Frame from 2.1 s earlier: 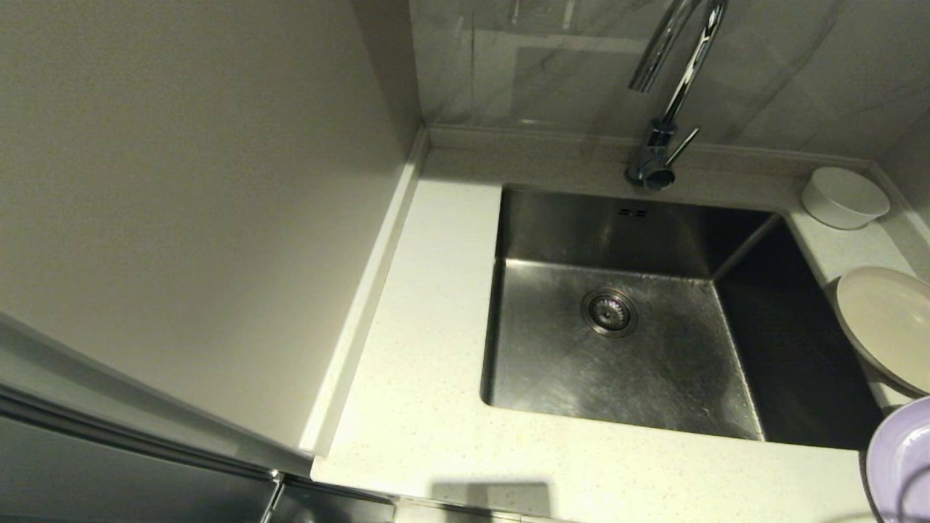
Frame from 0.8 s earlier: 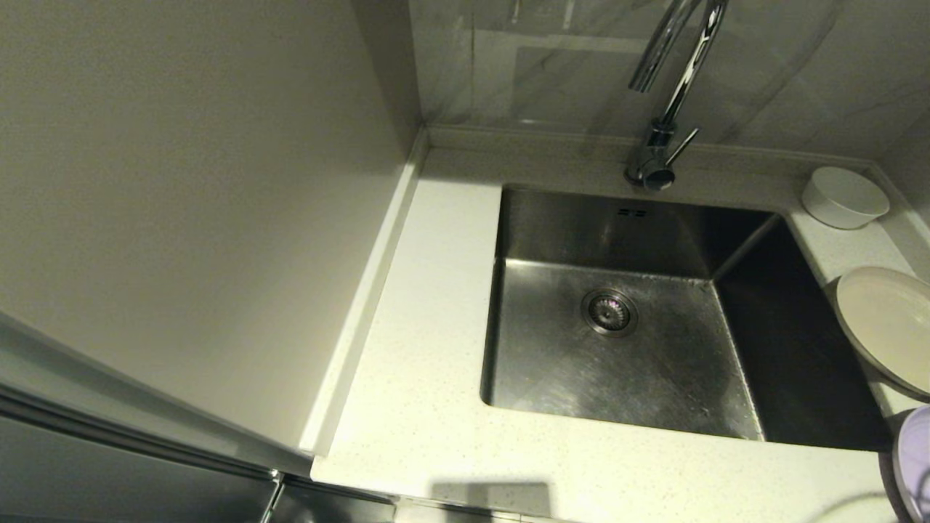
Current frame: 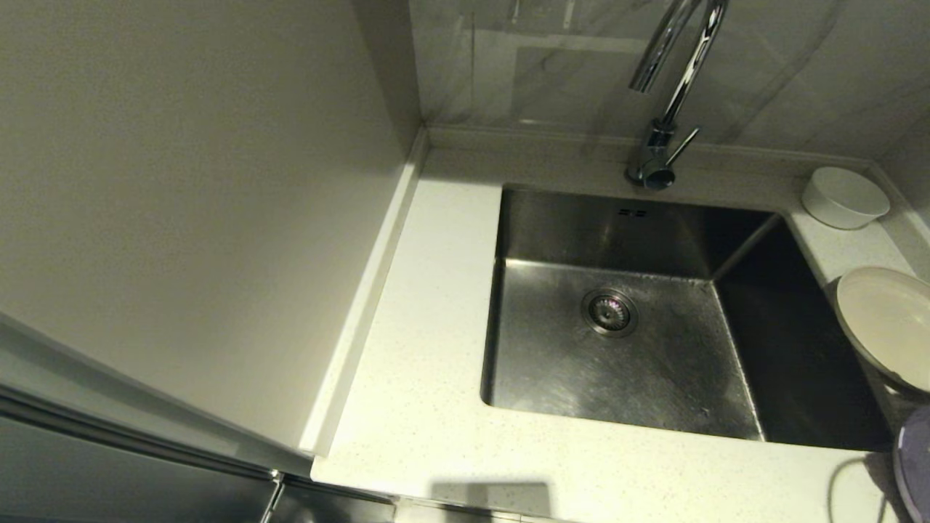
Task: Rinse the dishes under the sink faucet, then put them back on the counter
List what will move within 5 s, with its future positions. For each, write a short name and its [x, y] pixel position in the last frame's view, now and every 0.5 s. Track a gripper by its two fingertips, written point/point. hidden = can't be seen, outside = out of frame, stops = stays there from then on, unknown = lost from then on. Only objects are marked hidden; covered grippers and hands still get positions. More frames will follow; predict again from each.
robot's right gripper: outside [904, 465]/outside outside outside outside outside outside outside outside outside outside

